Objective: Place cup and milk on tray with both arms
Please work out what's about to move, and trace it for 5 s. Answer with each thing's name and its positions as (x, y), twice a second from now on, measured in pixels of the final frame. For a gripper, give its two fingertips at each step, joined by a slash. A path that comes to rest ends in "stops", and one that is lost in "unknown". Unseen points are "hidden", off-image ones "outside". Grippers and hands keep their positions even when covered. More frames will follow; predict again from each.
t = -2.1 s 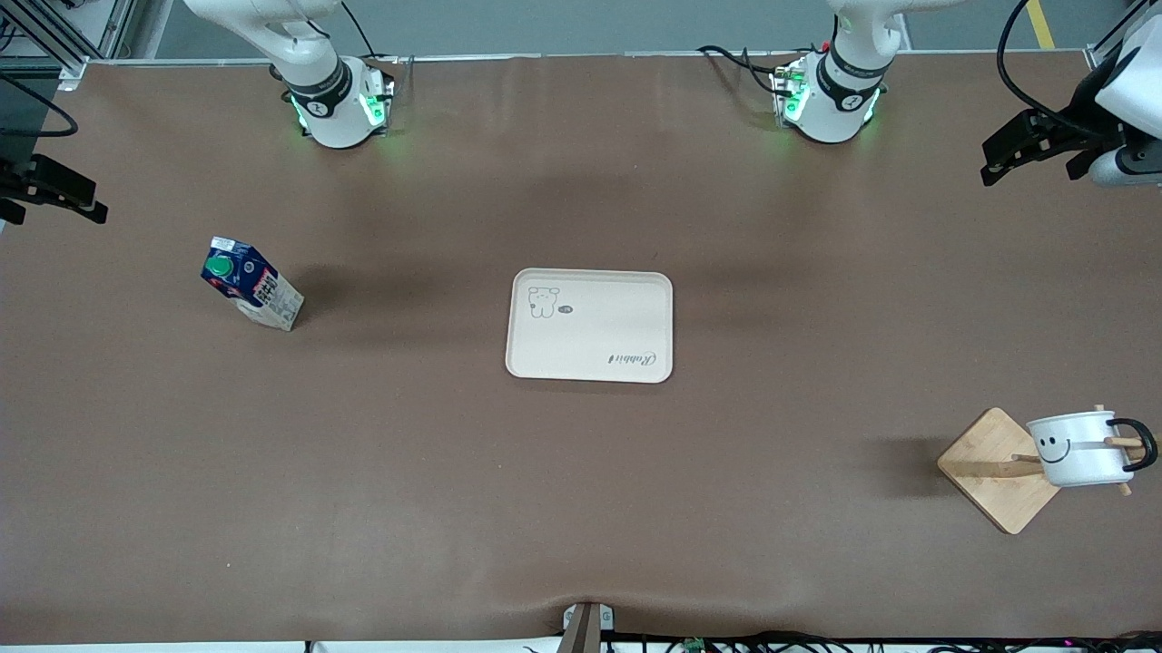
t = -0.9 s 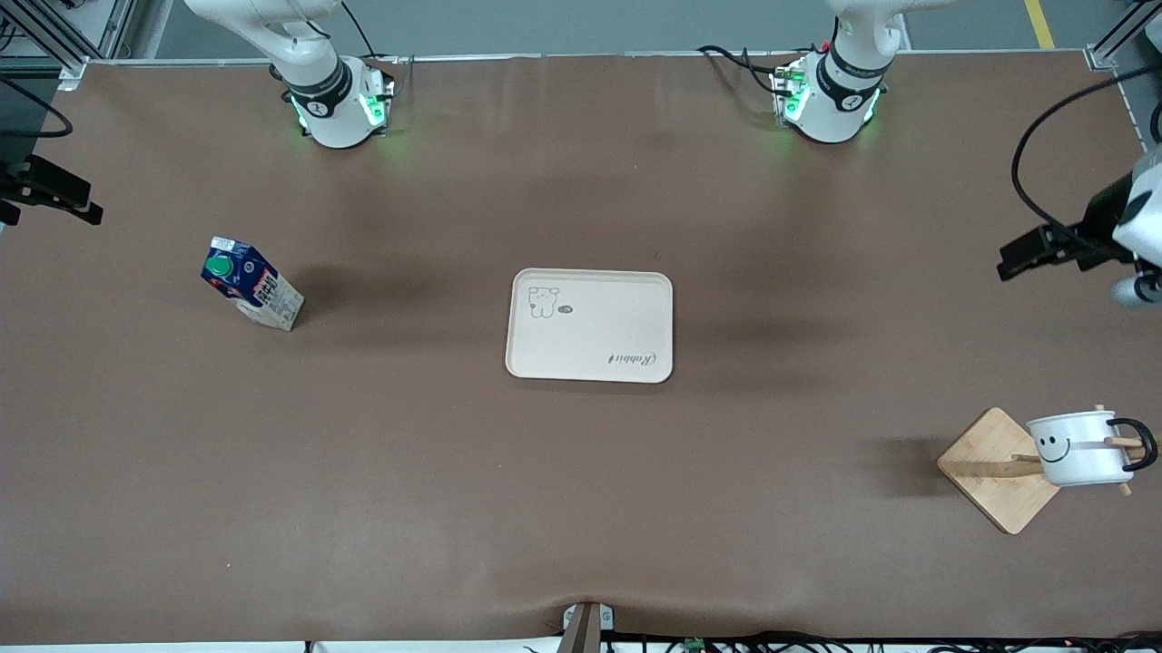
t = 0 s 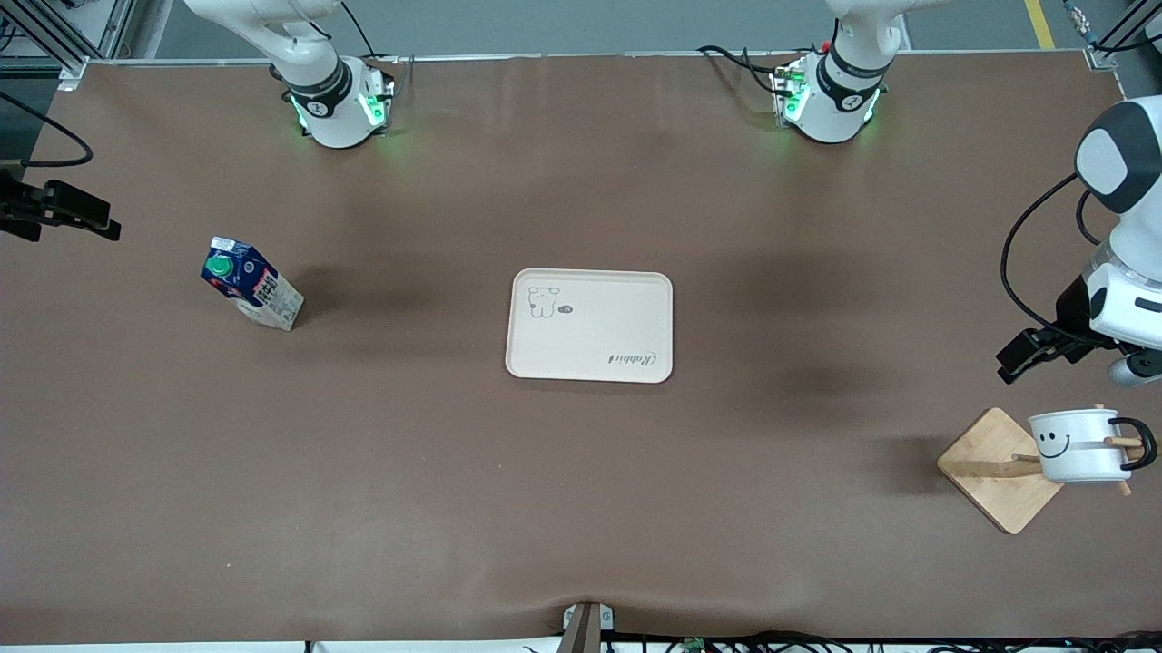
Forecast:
white smiley cup: (1086, 448) (1086, 448) (1086, 448) (1086, 448) (1086, 448) (1086, 448) (1089, 454) (1088, 461) (1060, 457) (1007, 437) (889, 384)
robot's left gripper: (1007, 379)/(1065, 360) (1008, 396)/(1064, 374) (1010, 407)/(1066, 383) (1022, 423)/(1075, 402) (1011, 437)/(1057, 421) (1010, 440)/(1053, 428) (1019, 446)/(1053, 436) (1027, 446)/(1038, 444) (1010, 451)/(1016, 450) (965, 417)/(971, 416) (850, 360)/(856, 358)
robot's right gripper: (42, 235)/(116, 234) (70, 258)/(141, 256) (75, 248)/(145, 248) (101, 256)/(168, 256) (107, 267)/(173, 266) (134, 259)/(189, 260) (157, 274)/(211, 277) (169, 280)/(223, 283) (187, 264)/(239, 268) (198, 261)/(248, 269) (208, 260)/(254, 268)

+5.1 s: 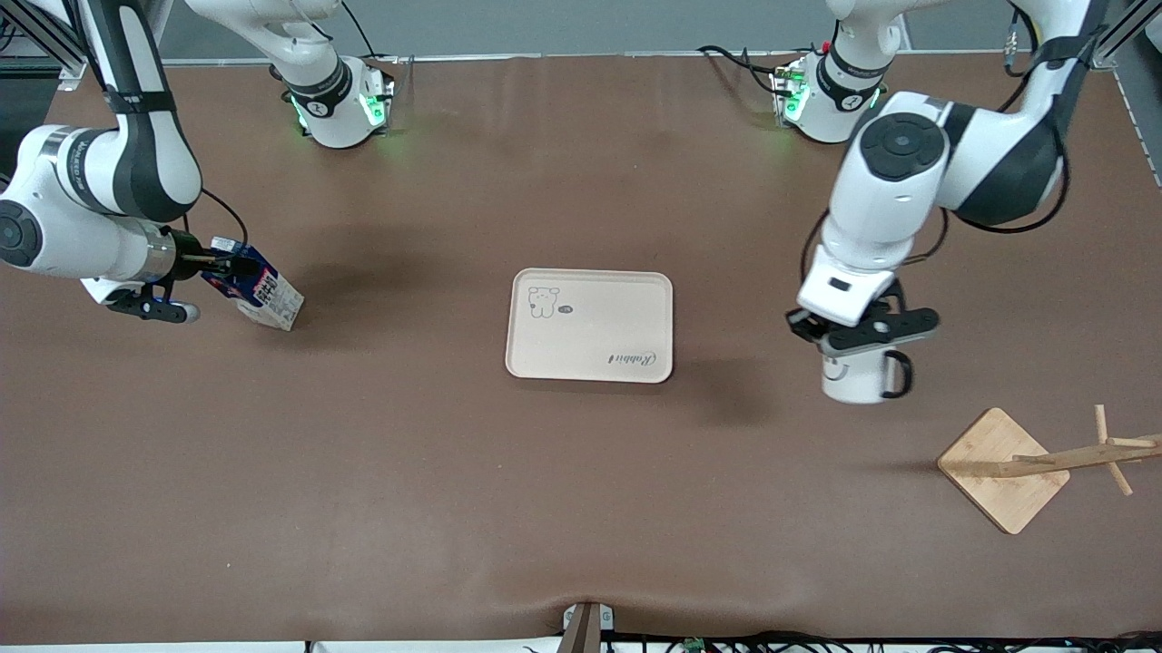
blue and white milk carton: (252, 283) (254, 281) (249, 269) (236, 253) (240, 245) (285, 246) (356, 254) (432, 275) (495, 286) (533, 295) (548, 298)
white smiley cup: (861, 372) (728, 346) hidden hidden hidden hidden hidden (643, 296) stops
robot's left gripper: (819, 346)/(825, 345) (699, 316)/(704, 315) (633, 303)/(637, 302) (616, 290)/(621, 288) (614, 288)/(618, 286) (609, 286)/(617, 283) (588, 296)/(629, 286) (648, 319)/(703, 306) (789, 355)/(848, 331) (918, 327)/(986, 303) (964, 286)/(1045, 270)
robot's right gripper: (210, 259)/(254, 266) (219, 257)/(250, 262) (215, 247)/(246, 252) (188, 226)/(222, 231) (181, 217)/(220, 220) (252, 221)/(291, 224) (304, 225)/(343, 228) (397, 257)/(433, 260) (497, 273)/(533, 275) (514, 285)/(548, 287) (526, 283)/(561, 284)

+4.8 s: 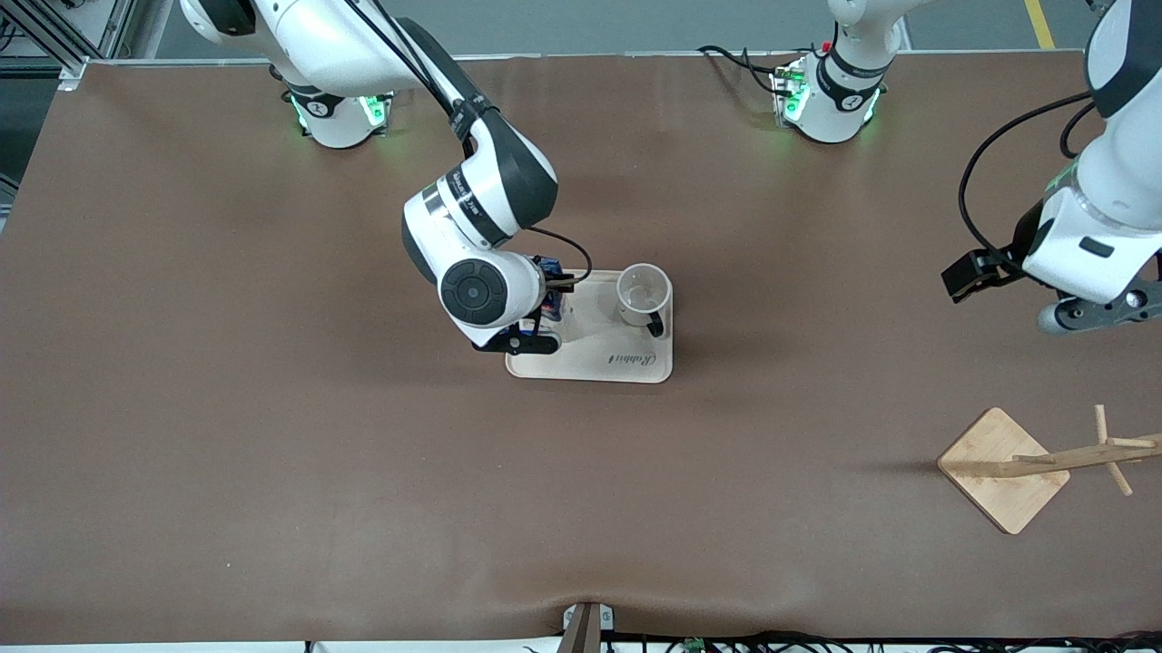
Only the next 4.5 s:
robot's left gripper: (955, 296)/(1033, 279) (989, 259)/(1075, 249) (987, 215)/(1072, 209) (970, 196)/(1052, 191) (969, 197)/(1050, 192) (969, 198)/(1050, 193) (962, 199)/(1040, 195) stops
robot's right gripper: (523, 279)/(556, 280) (525, 291)/(574, 289) (525, 292)/(576, 291) (526, 292)/(577, 290) (524, 286)/(576, 284) (526, 288)/(578, 286) (503, 303)/(559, 302) (350, 333)/(411, 337) (134, 298)/(193, 313) (33, 228)/(104, 245)

